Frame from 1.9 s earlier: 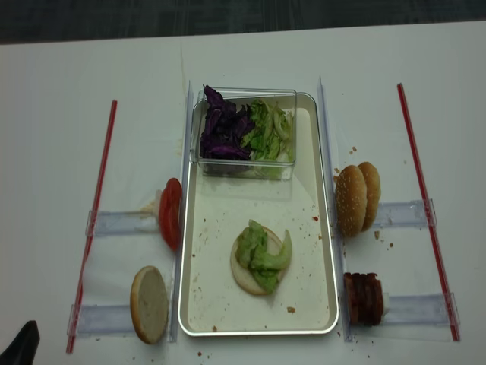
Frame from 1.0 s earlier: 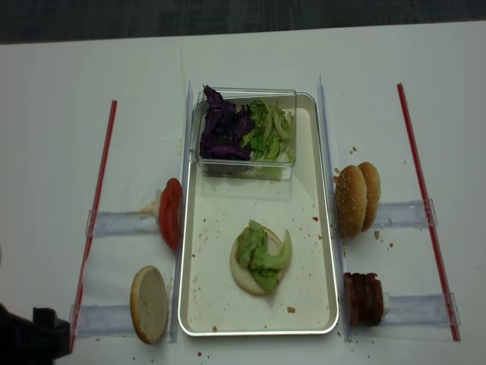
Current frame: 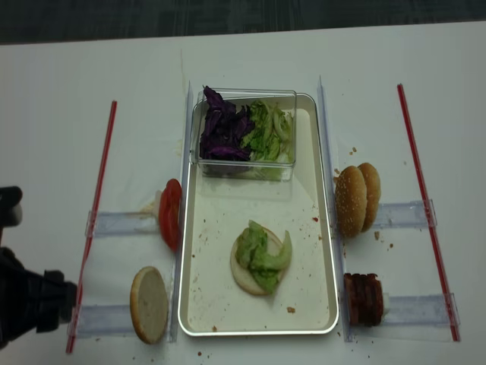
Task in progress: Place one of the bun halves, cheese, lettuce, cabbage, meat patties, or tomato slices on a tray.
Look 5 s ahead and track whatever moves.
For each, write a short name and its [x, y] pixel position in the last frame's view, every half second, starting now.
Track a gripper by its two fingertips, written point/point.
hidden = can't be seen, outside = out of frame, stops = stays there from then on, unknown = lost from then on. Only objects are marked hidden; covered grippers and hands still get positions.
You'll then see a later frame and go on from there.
black robot gripper: [8, 323]/[65, 322] [27, 243]/[78, 240] [55, 203]/[102, 201] [91, 195]/[138, 199] [137, 202]/[183, 207] [156, 208]/[201, 212] [159, 209]/[203, 214] [161, 210]/[203, 216] [162, 211]/[203, 217] [162, 211]/[201, 217] [164, 215]/[201, 221]

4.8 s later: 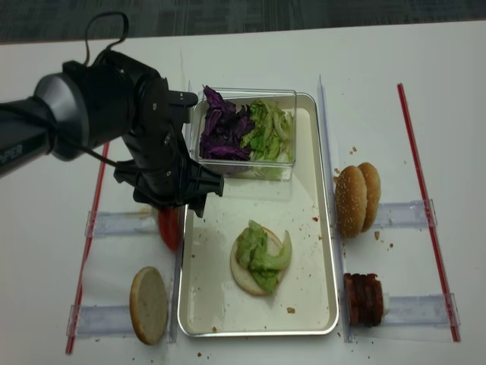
red tomato slice: [172, 213] [172, 213] [174, 214] [173, 214] [175, 205] [178, 199] [257, 235] [265, 241] [267, 250] [263, 257] [257, 261]
black robot gripper: [163, 211]/[200, 217] [166, 219]/[201, 224] [173, 222]/[191, 225] [173, 220]/[185, 223] [175, 201]/[185, 204] [176, 199]/[187, 203] [252, 237]/[262, 241] [261, 242]/[270, 246] [263, 250]/[272, 254] [255, 255]/[270, 261] [243, 257]/[269, 265]

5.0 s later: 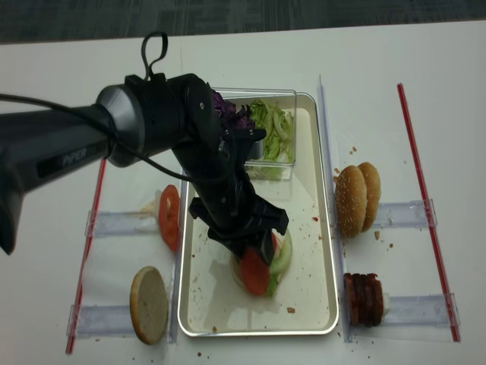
black robot gripper: [243, 257]/[269, 265] [234, 256]/[273, 267] [239, 218]/[282, 229] [241, 171]/[291, 185] [184, 155]/[235, 167] [125, 140]/[177, 149] [58, 129]/[112, 132] [27, 122]/[84, 121] [6, 187]/[66, 185] [1, 257]/[53, 255] [1, 325]/[42, 324]

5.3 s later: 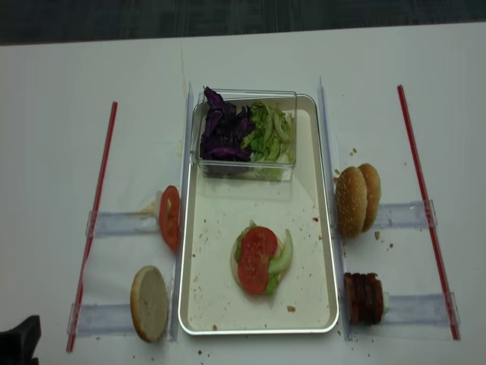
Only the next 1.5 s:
black robot gripper: [0, 363]/[36, 362] [0, 350]/[30, 349] [0, 337]/[25, 336] [0, 324]/[19, 323]

